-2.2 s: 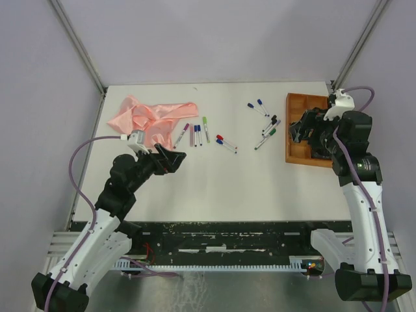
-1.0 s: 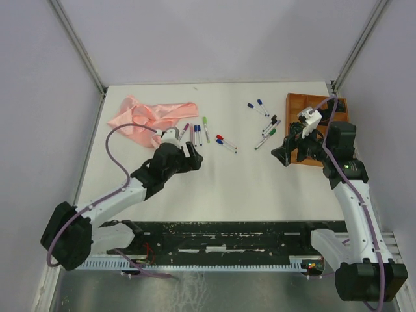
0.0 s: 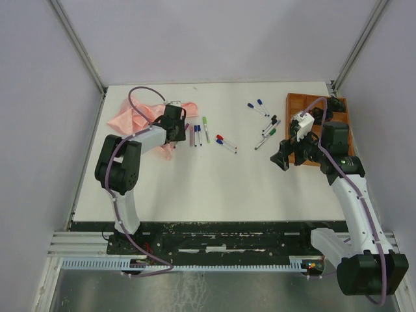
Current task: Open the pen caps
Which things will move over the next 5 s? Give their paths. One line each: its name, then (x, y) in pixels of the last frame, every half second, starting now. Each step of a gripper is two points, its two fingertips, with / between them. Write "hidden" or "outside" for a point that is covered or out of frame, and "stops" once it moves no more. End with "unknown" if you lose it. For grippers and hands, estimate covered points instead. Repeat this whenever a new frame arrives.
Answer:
white marker with magenta end: (181, 136) (180, 137) (180, 142) (183, 154) (202, 165) (223, 163) (241, 157) (245, 159) (247, 160) (249, 165) (250, 171)
magenta pen cap: (187, 127) (187, 127) hidden (184, 139) (202, 150) (222, 147) (239, 140) (244, 142) (245, 143) (244, 149) (244, 157)
robot's left gripper: (175, 137)/(182, 137) (178, 138)/(182, 138) (178, 146)/(178, 146) (183, 158)/(183, 158) (201, 168)/(201, 168) (225, 166)/(225, 166) (242, 161)/(242, 161) (247, 163)/(247, 163) (247, 163)/(249, 164) (231, 161)/(239, 170) (234, 155)/(244, 158)
robot's right gripper: (271, 157)/(287, 146) (271, 157)/(287, 146) (269, 158)/(284, 146) (260, 161)/(269, 150) (253, 163)/(259, 151) (248, 161)/(251, 150) (243, 160)/(246, 150) (241, 159)/(243, 155) (242, 157)/(242, 157) (244, 162)/(244, 162) (245, 171)/(245, 171)

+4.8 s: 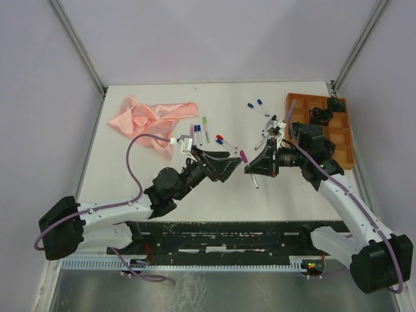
white marker with magenta end: (250, 170) (250, 172) (250, 172) (246, 177) (246, 177) (246, 177) (246, 177) (241, 179) (216, 186) (192, 186) (189, 187)
magenta pen cap: (244, 156) (244, 157) (243, 157) hidden hidden hidden hidden hidden (178, 153) stops
robot's left gripper: (230, 152)/(240, 158) (243, 156)/(249, 157) (246, 154)/(246, 154) (200, 108)/(200, 108) (177, 158)/(177, 158) (179, 153)/(179, 153) (170, 155)/(178, 151) (167, 156)/(178, 151) (156, 171)/(169, 167) (146, 171)/(159, 165) (144, 174)/(157, 168)
robot's right gripper: (245, 169)/(245, 169) (245, 171)/(245, 171) (244, 170)/(244, 170) (242, 176)/(242, 176) (241, 176)/(241, 176) (241, 177)/(241, 177) (241, 177)/(241, 177) (236, 177)/(236, 177) (211, 186)/(211, 186) (190, 183)/(191, 183) (188, 185)/(195, 182)

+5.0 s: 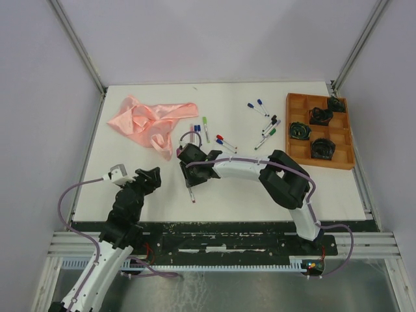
pink highlighter: (192, 135) (192, 135) (192, 135) (192, 135) (192, 135) (192, 135) (191, 135) (189, 135) (187, 135) (189, 137) (208, 156)
pale pink pen cap: (192, 128) (192, 128) (192, 128) (192, 128) (192, 128) hidden hidden hidden hidden (189, 127) (207, 145)
robot's left gripper: (144, 174)/(157, 168) (146, 175)/(158, 168) (153, 176)/(164, 171) (162, 169)/(173, 165) (177, 137)/(189, 134) (184, 128)/(191, 127) (188, 133)/(192, 132) (188, 134)/(192, 134) (187, 134)/(187, 134) (188, 136)/(189, 136) (207, 153)/(208, 153)
robot's right gripper: (188, 185)/(195, 182) (186, 186)/(193, 183) (186, 175)/(194, 172) (213, 148)/(218, 143) (247, 151)/(255, 140) (249, 154)/(256, 143) (249, 154)/(256, 143) (249, 154)/(256, 143) (246, 155)/(252, 145) (240, 159)/(245, 149) (235, 161)/(237, 149)

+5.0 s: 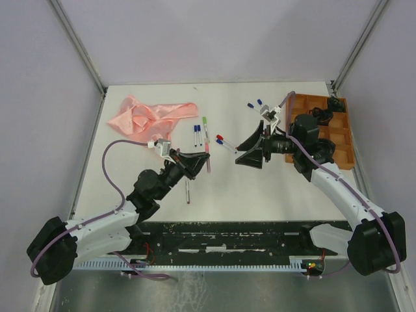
pink highlighter: (208, 156) (219, 157) (226, 159) (228, 160) (229, 160) (230, 161) (231, 161) (230, 161) (226, 154) (218, 147) (221, 159)
pale pink pen cap: (207, 145) (217, 146) (223, 147) (225, 149) (224, 148) hidden hidden hidden hidden hidden hidden
robot's left gripper: (207, 153)/(208, 153) (219, 155)/(220, 155) (227, 156)/(228, 157) (226, 155)/(229, 157) (213, 147)/(226, 148) (223, 150)/(232, 150) (226, 147)/(230, 147) (227, 148)/(232, 148) (225, 142)/(226, 142) (214, 129)/(214, 129) (178, 90)/(178, 89)
robot's right gripper: (235, 161)/(237, 149) (228, 171)/(228, 158) (224, 171)/(225, 160) (224, 169)/(224, 169) (227, 168)/(227, 168) (229, 169)/(229, 169) (229, 170)/(229, 170) (229, 170)/(229, 170) (226, 165)/(226, 165) (215, 154)/(215, 154) (219, 177)/(219, 177)

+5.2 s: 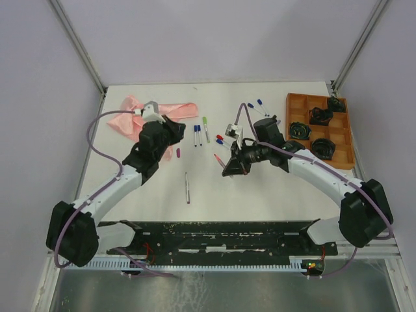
pink highlighter: (224, 165) (229, 163) (229, 162) (229, 162) (229, 162) (222, 166) (209, 174) (202, 179) (196, 183) (190, 184) (187, 185)
robot's left gripper: (182, 125)/(183, 124) (185, 151)/(185, 151) (184, 150)/(185, 149) (182, 151)/(186, 151) (181, 146)/(186, 145) (163, 157)/(179, 155) (154, 162)/(169, 159) (153, 165)/(167, 162) (152, 166)/(166, 163) (152, 166)/(166, 163) (157, 177)/(169, 172)
robot's right gripper: (223, 172)/(223, 172) (229, 169)/(229, 169) (229, 169)/(229, 169) (230, 169)/(230, 169) (229, 168)/(229, 168) (222, 172)/(222, 172) (208, 181)/(208, 181) (203, 188)/(203, 187) (195, 188)/(201, 187) (194, 188)/(201, 187) (201, 165)/(206, 162)

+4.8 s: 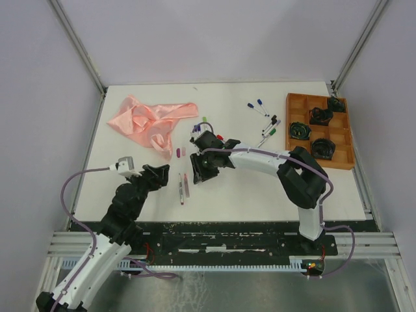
white pen with blue cap: (196, 135) (196, 135) (196, 135) (196, 135) (196, 135) (195, 135) (193, 135) (193, 135) (189, 134) (198, 147) (209, 153)
robot's left gripper: (154, 168)/(167, 165) (161, 179)/(167, 177) (163, 186)/(163, 186) (168, 180)/(171, 179) (185, 139)/(196, 138) (194, 130)/(202, 130) (192, 136)/(196, 136) (193, 136)/(195, 136) (191, 136)/(191, 136) (197, 143)/(197, 143) (210, 152)/(210, 152)
robot's right gripper: (195, 182)/(202, 180) (219, 148)/(224, 144) (241, 148)/(247, 139) (243, 148)/(248, 139) (244, 149)/(249, 140) (244, 150)/(249, 140) (245, 151)/(250, 141) (245, 151)/(250, 141) (242, 150)/(246, 141) (236, 157)/(239, 146) (226, 165)/(228, 154)

